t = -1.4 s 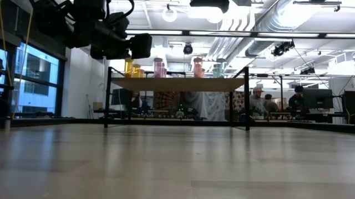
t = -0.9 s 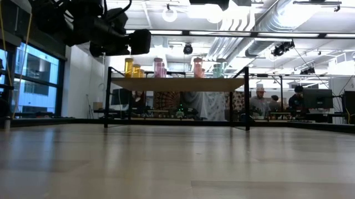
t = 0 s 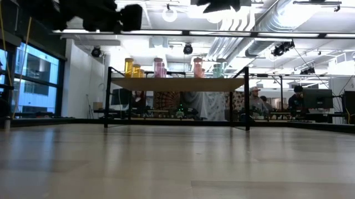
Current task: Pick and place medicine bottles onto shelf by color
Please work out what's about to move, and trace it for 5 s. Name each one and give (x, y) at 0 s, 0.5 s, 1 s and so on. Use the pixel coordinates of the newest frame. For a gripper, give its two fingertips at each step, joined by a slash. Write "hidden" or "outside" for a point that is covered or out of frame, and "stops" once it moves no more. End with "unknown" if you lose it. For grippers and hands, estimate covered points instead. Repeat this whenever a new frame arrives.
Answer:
robot's left gripper: (127, 29)/(138, 29) (114, 17)/(125, 17) (111, 14)/(122, 16) (110, 15)/(121, 16) (110, 15)/(121, 16) (110, 15)/(121, 16) (110, 15)/(121, 16) (114, 11)/(125, 12) outside outside (104, 23)/(96, 10)
robot's right gripper: (196, 4)/(200, 12) (213, 31)/(219, 35) (227, 53)/(235, 56) (237, 62)/(245, 63) (237, 73)/(246, 73) (240, 74)/(248, 74) (241, 75)/(250, 74) (241, 73)/(249, 72) (241, 53)/(248, 55) (224, 6)/(226, 12) (237, 28)/(234, 34)

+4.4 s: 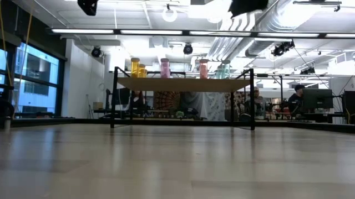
robot's left gripper: outside (107, 15)/(99, 0) (95, 32)/(85, 20) (90, 37)/(79, 25) (91, 35)/(83, 27) stops
robot's right gripper: (229, 18)/(232, 23) (231, 21)/(229, 27) (258, 36)/(253, 43) (276, 36)/(269, 44) (276, 49)/(272, 54) stops

